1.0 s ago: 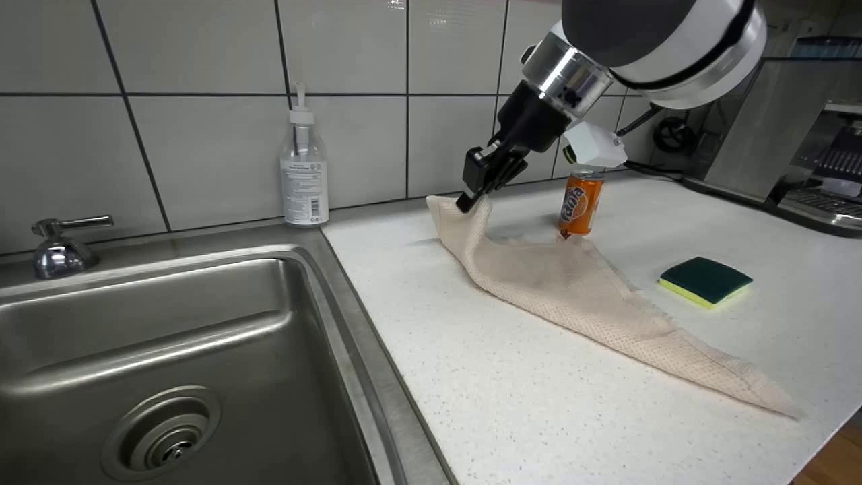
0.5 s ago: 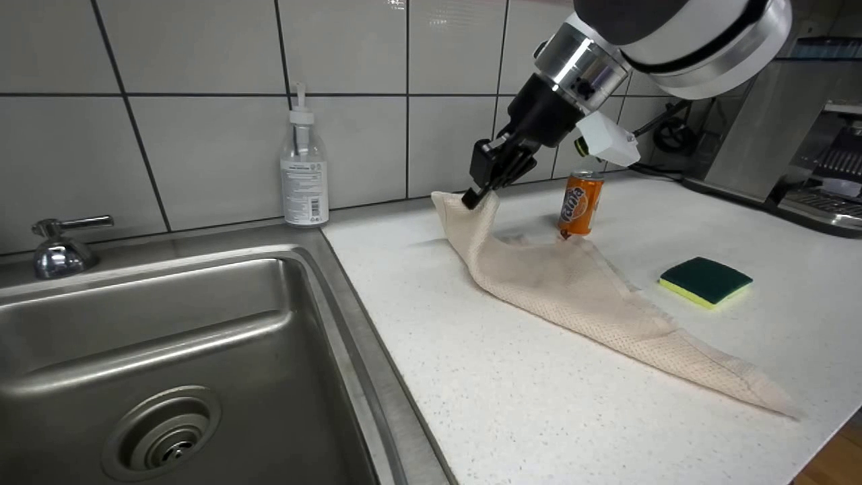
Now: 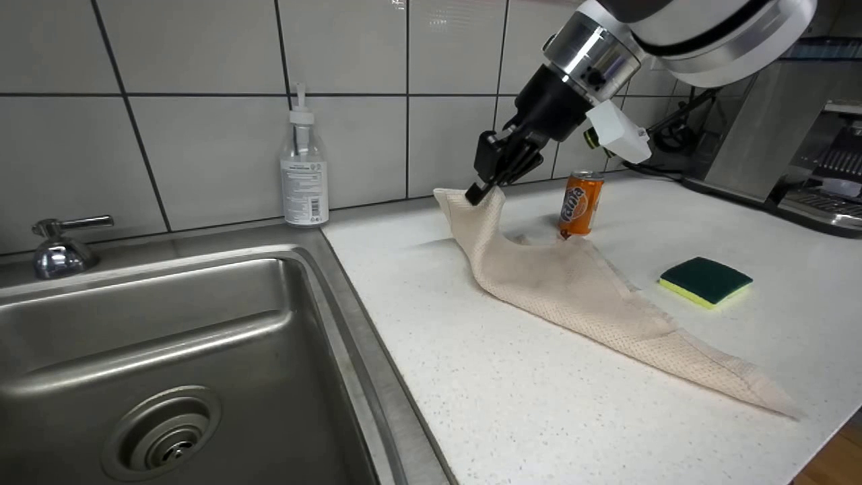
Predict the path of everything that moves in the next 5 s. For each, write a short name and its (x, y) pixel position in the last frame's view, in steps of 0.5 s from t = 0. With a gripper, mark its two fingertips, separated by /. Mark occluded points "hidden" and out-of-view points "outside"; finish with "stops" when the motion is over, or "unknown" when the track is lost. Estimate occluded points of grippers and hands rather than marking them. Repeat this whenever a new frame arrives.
beige towel: (586, 296) (588, 295) (590, 295) (594, 296) (599, 298) (604, 299) (610, 301) (616, 303) (621, 306) (626, 308) (631, 311)
gripper: (471, 200)/(470, 200) (481, 195)/(480, 195) (489, 190)/(488, 190) (503, 194)/(503, 194) (526, 199)/(526, 199) (542, 199)/(541, 199) (568, 210)/(567, 210) (593, 217)/(593, 217) (617, 222)/(616, 222) (639, 240)/(639, 240) (657, 257)/(657, 257)

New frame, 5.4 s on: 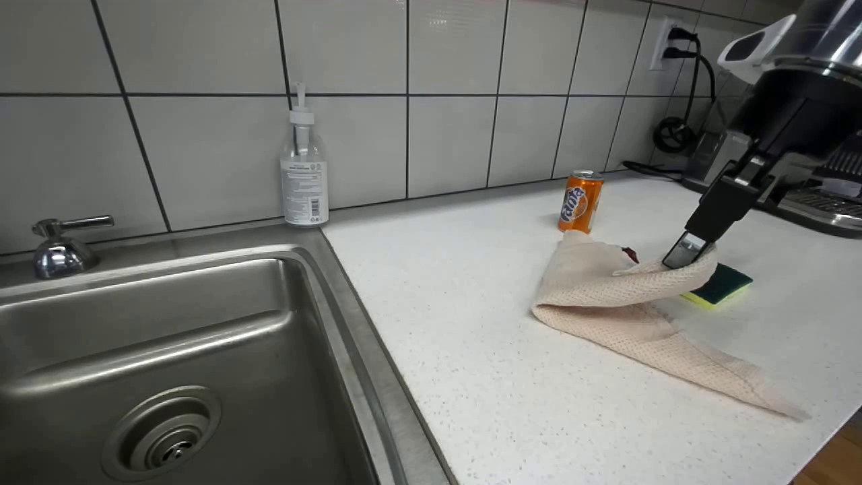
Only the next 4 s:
gripper: (673, 268)/(673, 269) (683, 258)/(683, 267) (690, 245)/(691, 257) (707, 258)/(720, 275) (726, 250)/(740, 275) (759, 239)/(762, 265) (790, 214)/(783, 240) (803, 198)/(791, 224) (804, 198)/(792, 225)

